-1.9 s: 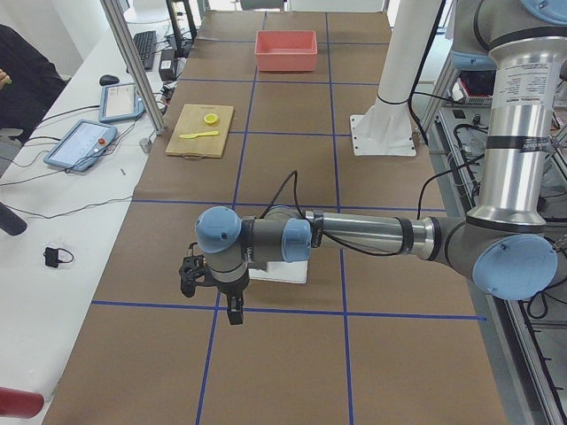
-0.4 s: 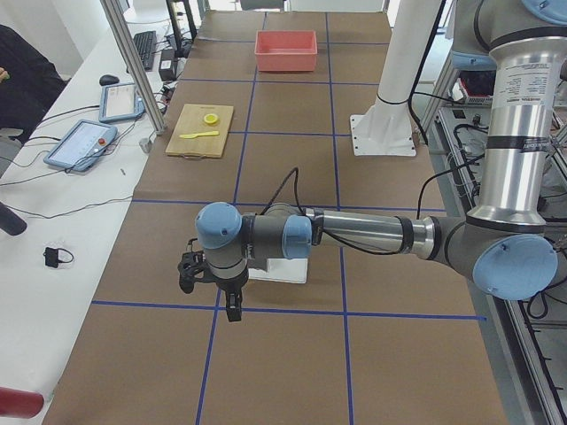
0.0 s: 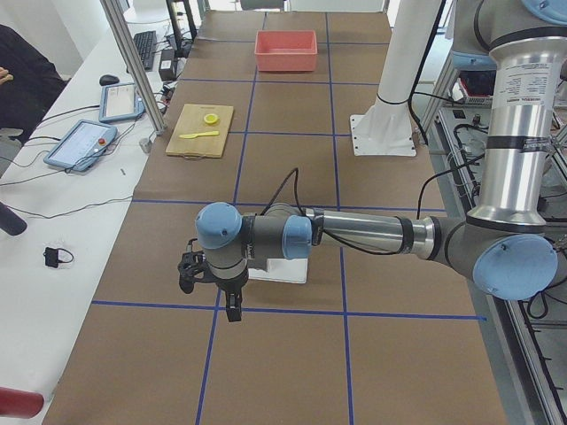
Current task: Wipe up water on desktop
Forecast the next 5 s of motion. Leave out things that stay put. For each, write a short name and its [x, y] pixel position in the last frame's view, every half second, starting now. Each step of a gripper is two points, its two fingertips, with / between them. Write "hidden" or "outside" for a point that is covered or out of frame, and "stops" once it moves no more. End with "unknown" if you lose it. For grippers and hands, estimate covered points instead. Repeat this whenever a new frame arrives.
robot's left gripper: [237, 315]/[238, 282] [237, 314]/[237, 281] [228, 299]/[232, 267] [233, 292]/[236, 259] [233, 301]/[239, 269] [236, 282]/[241, 251] [241, 269]/[247, 240] [241, 261]/[248, 233] [242, 259]/[249, 233] [244, 262]/[250, 238] [246, 263]/[252, 242]

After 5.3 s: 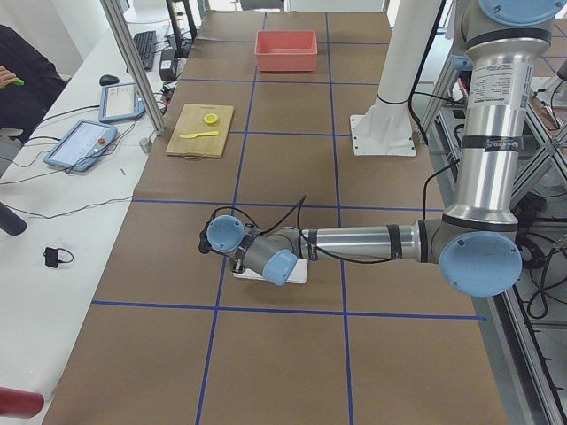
dark gray cloth: hidden hidden hidden hidden [245, 245] [233, 227] [220, 202] [213, 173] [214, 153] [219, 134] [230, 119]
robot's left gripper: [247, 262]/[252, 244] [248, 256]/[251, 246] [249, 252]/[249, 249] [249, 247]/[250, 246] [245, 238]/[245, 237] [234, 222]/[234, 222] [222, 184]/[222, 183] [215, 164]/[215, 163] [211, 143]/[211, 142] [216, 120]/[216, 119] [232, 105]/[232, 104]
robot's right gripper: [285, 1]/outside [285, 2]/outside [285, 2]/outside [285, 3]/outside [285, 3]/outside [285, 3]/outside [281, 5]/outside [272, 13]/[268, 7] [267, 19]/[261, 14] [266, 26]/[259, 20] [268, 33]/[259, 28]

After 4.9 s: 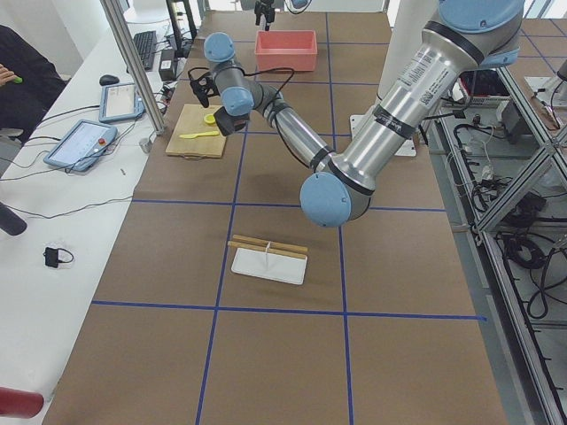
dark gray cloth: [229, 120] [236, 110] [244, 99] [255, 91] [260, 88] [266, 85] [268, 86] stops
robot's left gripper: [230, 107]/[230, 106] [238, 95]/[237, 94] [243, 84]/[242, 83] [254, 76]/[253, 76] [261, 71]/[261, 71] [264, 72]/[264, 72] [266, 73]/[266, 73] [268, 74]/[267, 73] stops
robot's right gripper: [268, 32]/[259, 27] [271, 48]/[259, 42] [280, 61]/[266, 56] [286, 66]/[271, 62] [290, 72]/[275, 67] [292, 75]/[276, 71] [289, 75]/[274, 71] [285, 76]/[276, 74] [284, 76]/[277, 74] stops

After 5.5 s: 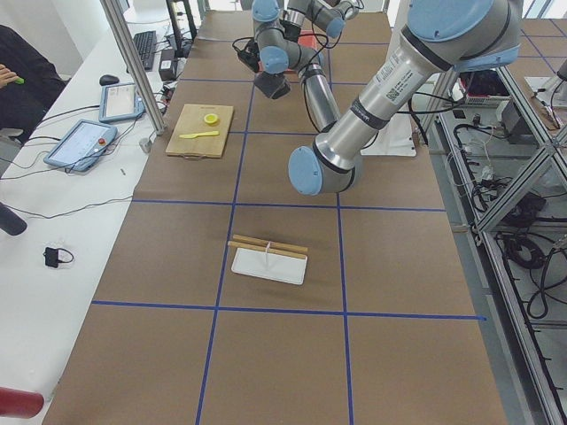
dark gray cloth: [272, 86] hidden hidden hidden hidden hidden [293, 88] [299, 91] [299, 92] [298, 93] hidden
robot's left gripper: [274, 77]/[258, 63] [257, 90]/[242, 72] [249, 110]/[237, 90] [245, 119]/[233, 98] [244, 129]/[233, 107] [241, 134]/[231, 113] [239, 135]/[230, 113] [234, 135]/[225, 113] stops
robot's right gripper: [280, 76]/[279, 76] [276, 71]/[275, 71] [271, 60]/[271, 60] [270, 64]/[270, 64] [278, 76]/[278, 76] [288, 86]/[288, 86] [296, 95]/[296, 95] [305, 104]/[305, 103] [307, 104]/[307, 104] [303, 100]/[302, 100] [297, 97]/[297, 97]

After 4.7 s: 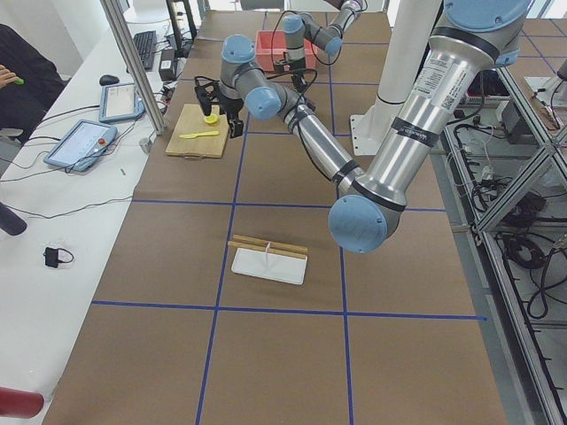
dark gray cloth: [298, 94] hidden hidden hidden hidden [270, 79] [274, 82] [280, 83] [286, 84] [283, 74] [273, 54]
robot's right gripper: [301, 99]/[301, 99] [295, 97]/[295, 97] [286, 93]/[286, 93] [278, 86]/[278, 85] [273, 79]/[272, 78] [267, 70]/[267, 70] [274, 79]/[273, 79] [286, 90]/[285, 90] [297, 88]/[297, 88] [276, 63]/[276, 63] [253, 25]/[253, 24]

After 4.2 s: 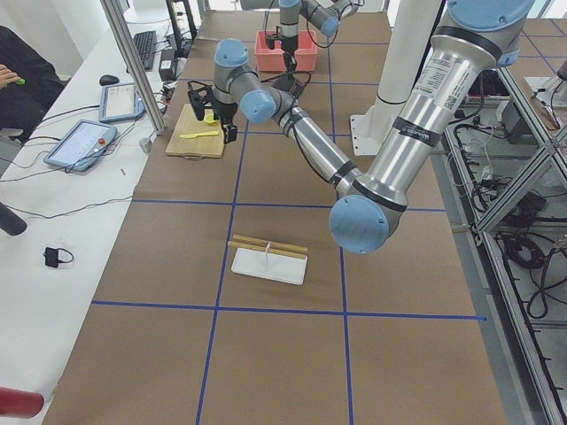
dark gray cloth: [289, 84] [279, 64] [268, 45] [258, 25] [270, 47] [271, 52] stops
robot's left gripper: [226, 143]/[217, 121] [225, 143]/[217, 121] [225, 143]/[217, 122] [226, 144]/[217, 122] [226, 144]/[217, 122] [219, 155]/[218, 133] [205, 200]/[212, 175] [214, 284]/[224, 253] [225, 309]/[234, 277] [226, 304]/[228, 272] [233, 307]/[235, 275]
robot's right gripper: [291, 79]/[291, 79] [262, 44]/[262, 43] [255, 16]/[255, 16] [263, 17]/[263, 17] [273, 23]/[273, 20] [274, 20]/[274, 11] [270, 5]/outside [273, 4]/outside [280, 6]/outside stops

